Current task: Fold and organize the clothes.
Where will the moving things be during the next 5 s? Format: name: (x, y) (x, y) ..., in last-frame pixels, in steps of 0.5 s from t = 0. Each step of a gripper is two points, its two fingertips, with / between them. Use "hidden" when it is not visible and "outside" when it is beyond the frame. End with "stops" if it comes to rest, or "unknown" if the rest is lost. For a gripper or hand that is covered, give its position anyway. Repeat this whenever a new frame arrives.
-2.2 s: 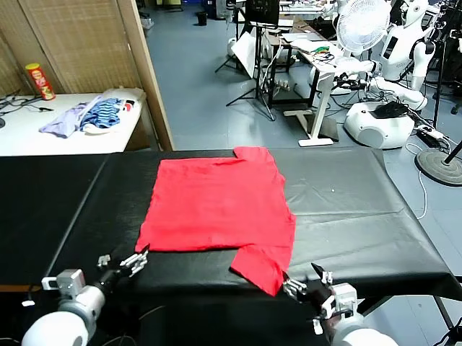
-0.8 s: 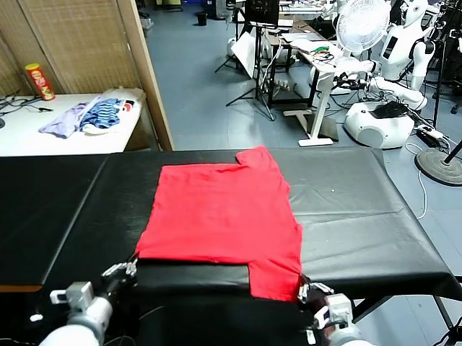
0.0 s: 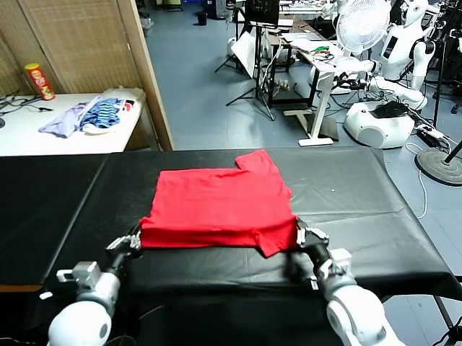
red T-shirt with bear print: (225, 206) (224, 205) (224, 204) (224, 208) (223, 219) (222, 227) (222, 227) (222, 227) (222, 227) (221, 229) (219, 231)
robot's left gripper: (147, 224)/(149, 224) (140, 225)/(153, 225) (137, 239)/(160, 238) (144, 243)/(146, 243) (137, 265)/(140, 265) (120, 260)/(150, 259) (144, 200)/(169, 199) (154, 192)/(176, 191) (162, 194)/(170, 194) (165, 187)/(167, 187) (155, 195)/(157, 195)
robot's right gripper: (285, 208)/(283, 209) (297, 215)/(275, 222) (292, 235)/(281, 238) (292, 245)/(290, 245) (304, 263)/(291, 267) (325, 227)/(295, 234) (307, 169)/(282, 173) (287, 173)/(266, 175) (274, 177)/(266, 177) (270, 170)/(268, 170) (287, 185)/(286, 186)

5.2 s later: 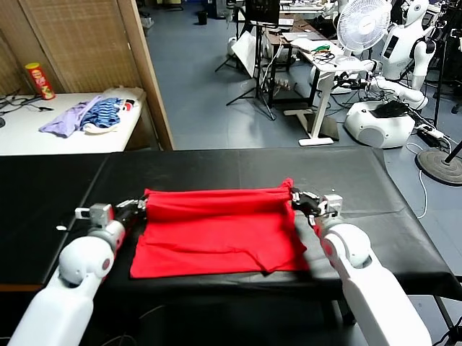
red T-shirt with bear print: (218, 231) (218, 242) (218, 247) (218, 247) (217, 245) (215, 239) (216, 240) (215, 240) (197, 237) (176, 233) (190, 233)
robot's left gripper: (150, 201)/(152, 201) (145, 229)/(148, 229) (131, 235)/(152, 239) (141, 222)/(166, 223) (150, 223)/(152, 223) (146, 215)/(154, 216) (136, 225)/(161, 223) (150, 239)/(162, 238) (125, 230)/(128, 230) (141, 219)/(144, 220) (208, 222)/(210, 222)
robot's right gripper: (289, 194)/(287, 195) (288, 228)/(286, 229) (307, 213)/(284, 217) (298, 208)/(274, 211) (283, 214)/(280, 214) (291, 213)/(277, 213) (302, 209)/(276, 210) (300, 206)/(275, 207) (303, 203)/(276, 205) (306, 206)/(279, 207) (307, 211)/(280, 211)

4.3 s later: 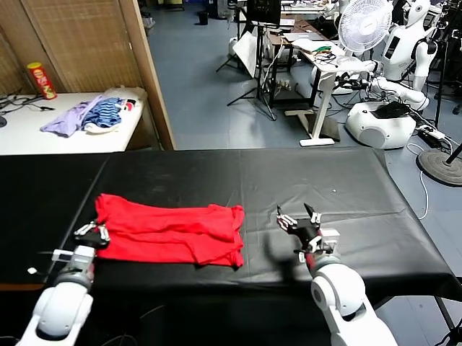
red T-shirt with bear print: (170, 233) (185, 233) (199, 233) (207, 233) (207, 234) (207, 234) (207, 234) (200, 233) (173, 229) (120, 220) (154, 226)
robot's left gripper: (109, 219)/(112, 220) (192, 224)/(195, 224) (218, 221)/(221, 221) (230, 220)/(239, 218) (195, 219)/(218, 215) (169, 225)/(192, 219) (169, 232)/(185, 220) (179, 230)/(180, 229) (145, 223)/(148, 223) (84, 201)/(87, 202) (173, 216)/(176, 216)
robot's right gripper: (301, 205)/(275, 206) (308, 209)/(281, 210) (305, 211)/(278, 212) (295, 207)/(269, 209) (257, 203)/(232, 211) (255, 204)/(230, 215) (263, 199)/(236, 205) (272, 199)/(244, 205) (295, 206)/(267, 211) (295, 208)/(267, 212) (293, 212)/(266, 216)

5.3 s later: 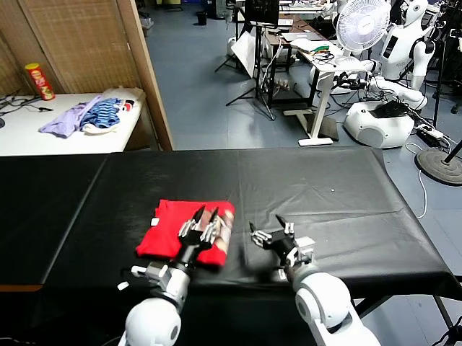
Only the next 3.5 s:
red T-shirt with bear print: (188, 231) (190, 233) (199, 226) stops
robot's left gripper: (209, 212)/(217, 214) (197, 208)/(225, 213) (180, 216)/(209, 219) (162, 229)/(190, 230) (135, 264)/(166, 263) (122, 295)/(155, 293) stops
robot's right gripper: (274, 215)/(248, 222) (245, 223)/(221, 227) (228, 211)/(226, 212) (259, 197)/(239, 205) (294, 232)/(265, 240) (321, 277)/(288, 280) (322, 280)/(289, 282) (319, 281)/(287, 284)

